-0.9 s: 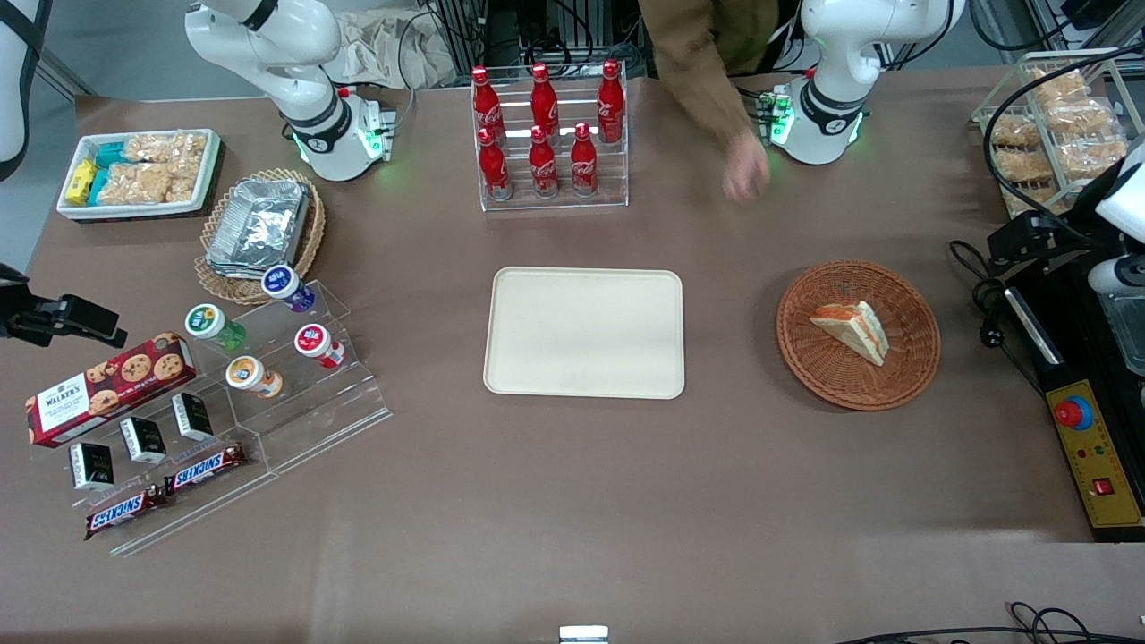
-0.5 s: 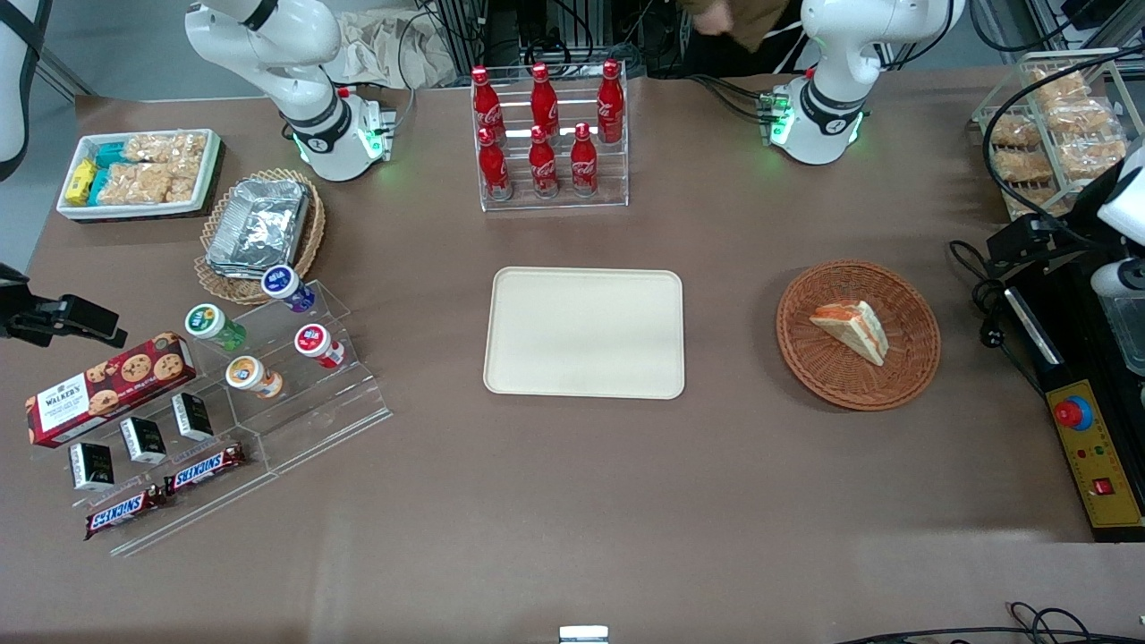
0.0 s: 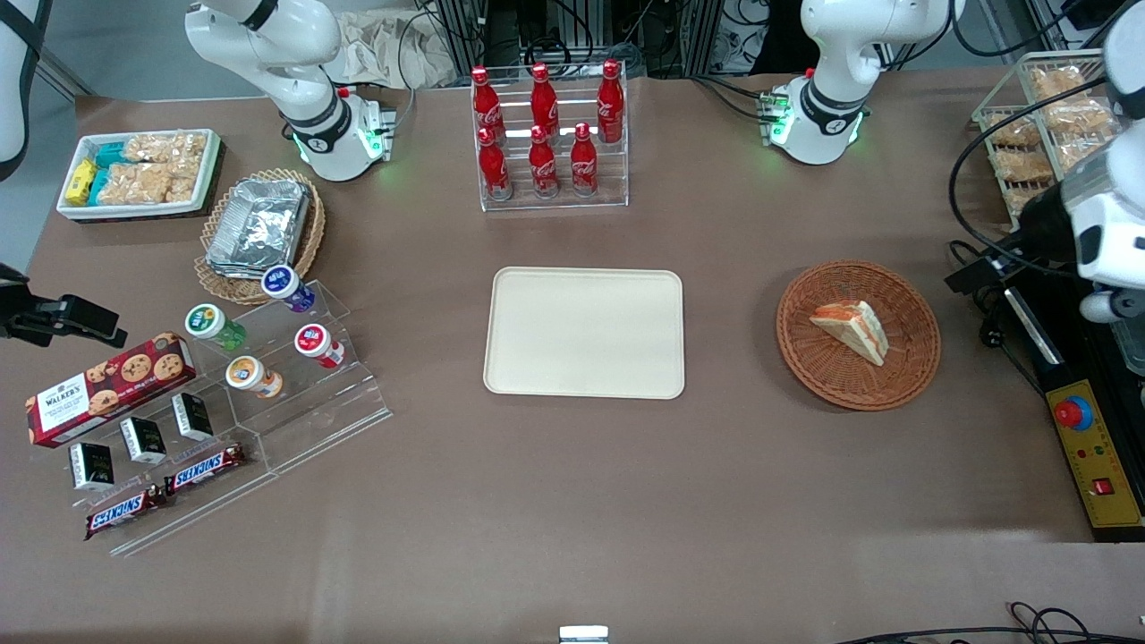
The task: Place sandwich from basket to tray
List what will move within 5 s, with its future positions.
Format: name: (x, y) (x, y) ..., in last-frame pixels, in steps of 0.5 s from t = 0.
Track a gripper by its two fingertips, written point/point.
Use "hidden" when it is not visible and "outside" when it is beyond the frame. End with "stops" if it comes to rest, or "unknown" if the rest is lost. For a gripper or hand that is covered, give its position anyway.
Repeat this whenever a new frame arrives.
wrapped triangular sandwich: (853, 329) (853, 329) (853, 329) (853, 329) (853, 330) (856, 326) (859, 296) (774, 288) (691, 304) (653, 326) (647, 334)
gripper: (952, 288)/(1005, 251) (901, 293)/(932, 254) (869, 321)/(888, 283) (854, 343)/(868, 307) (852, 336)/(858, 319) (851, 332)/(856, 321) (888, 283)/(896, 273) (776, 256)/(789, 250) (663, 290)/(675, 288) (644, 313)/(655, 312) (641, 322)/(653, 322)

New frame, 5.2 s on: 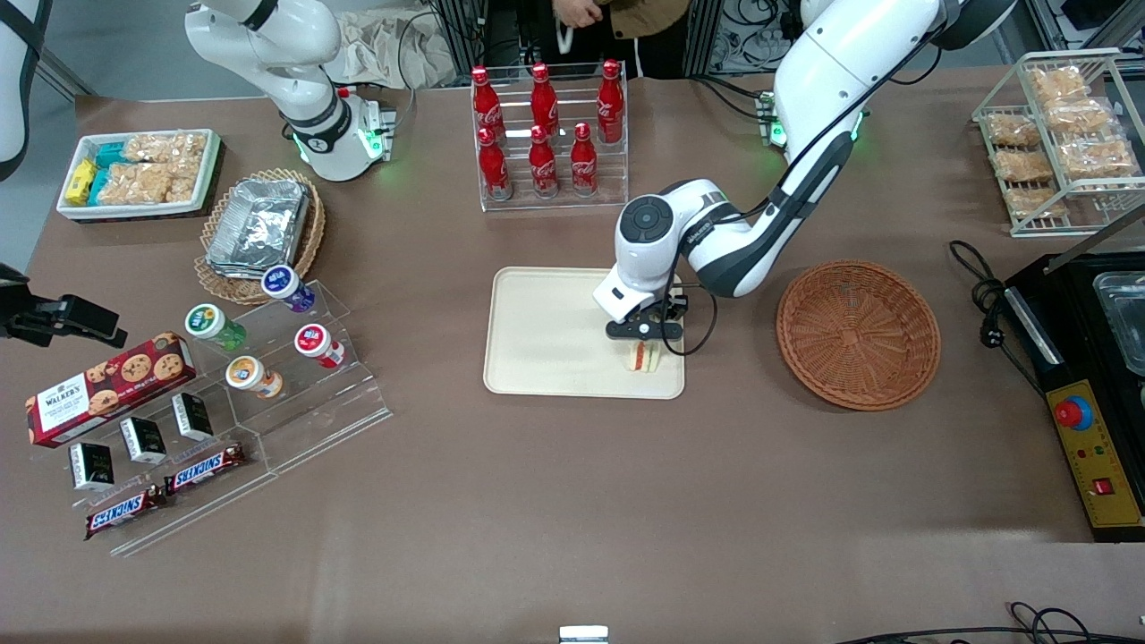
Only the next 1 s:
gripper: (636, 323)/(658, 324) (620, 336)/(669, 333) (681, 327)/(741, 306)

